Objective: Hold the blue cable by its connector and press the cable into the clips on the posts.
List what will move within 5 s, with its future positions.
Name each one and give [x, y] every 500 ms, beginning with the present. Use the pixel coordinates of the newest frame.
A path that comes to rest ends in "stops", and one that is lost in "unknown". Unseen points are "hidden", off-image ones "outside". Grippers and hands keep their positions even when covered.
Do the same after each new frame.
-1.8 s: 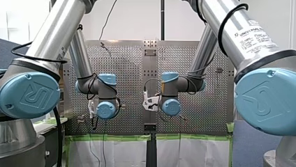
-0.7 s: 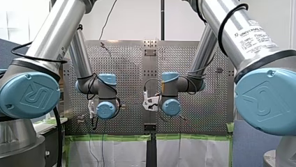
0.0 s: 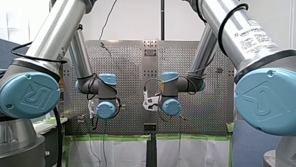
blue cable: [106, 124] [106, 124] [106, 124] [106, 124] [106, 124] [107, 124] [107, 125] [107, 128] [108, 130] [107, 128] [107, 121]
robot's left gripper: [116, 102] [116, 102] [116, 102] [116, 102] [116, 102] [116, 102] [114, 112] [112, 119] [112, 119] [115, 113] [117, 99]
robot's right gripper: [158, 99] [158, 99] [158, 99] [158, 99] [158, 99] [158, 99] [158, 99] [158, 103] [158, 119] [159, 116] [158, 100]

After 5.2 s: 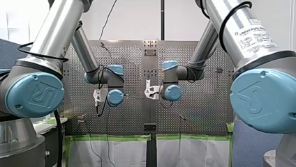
blue cable: [108, 118] [108, 109] [103, 103] [100, 98] [96, 94] [92, 94] [87, 93] [84, 93] [81, 93] [80, 93] [79, 92]
robot's left gripper: [117, 92] [117, 76] [113, 67] [109, 59] [104, 48] [100, 48] [95, 46] [92, 47] stops
robot's right gripper: [157, 93] [157, 70] [155, 61] [150, 53] [143, 48] [139, 43] [138, 44] [135, 42] [137, 42] [139, 43] [142, 44]

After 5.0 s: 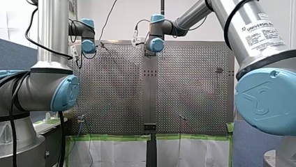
blue cable: [79, 92] [81, 91] [83, 91] [84, 90] [86, 90] [85, 90] [92, 89] stops
robot's left gripper: [92, 49] [92, 50] [93, 49] [90, 52] [90, 55] [91, 55] [94, 48] [97, 41] [99, 41] [101, 42] [104, 46]
robot's right gripper: [142, 44] [147, 46] [151, 46] stops

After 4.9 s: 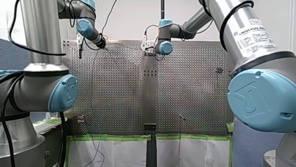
blue cable: [91, 89] [90, 88] [90, 88] [91, 88] [91, 88] [90, 87] [89, 86] [91, 84] [92, 81] [96, 81] [100, 80]
robot's left gripper: [103, 44] [105, 47] [106, 45] [109, 47] [108, 46] [108, 45] [109, 44] [113, 55] [120, 66] [127, 79] [130, 86]
robot's right gripper: [151, 48] [151, 48] [151, 48] [151, 49] [151, 49] [151, 50] [151, 52] [154, 64] [160, 72] [164, 78] [170, 84]

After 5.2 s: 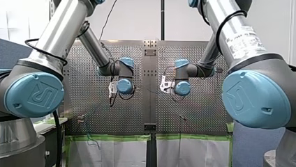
blue cable: [102, 80] [108, 81] [112, 85] [116, 87] [120, 89] [122, 90] [124, 91] [125, 92] [127, 92] stops
robot's left gripper: [132, 89] [136, 95] [139, 104] [143, 111] [150, 116] [157, 119] [164, 129] [169, 123] [173, 114] [176, 120] [174, 120]
robot's right gripper: [173, 88] [181, 108] [188, 117] [195, 119] [200, 117] [205, 121] [209, 121] [211, 120] [214, 118] [213, 124] [214, 122]

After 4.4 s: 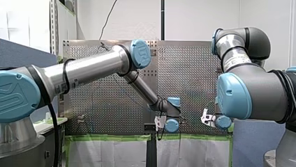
robot's left gripper: [176, 118] [174, 120] [175, 119] [174, 119] [173, 127] [173, 122] [169, 119] [170, 120] [172, 119] [176, 119] [176, 126]
robot's right gripper: [213, 123] [214, 123] [214, 120] [213, 118] [213, 117] [213, 115] [216, 113] [219, 113] [217, 113] stops

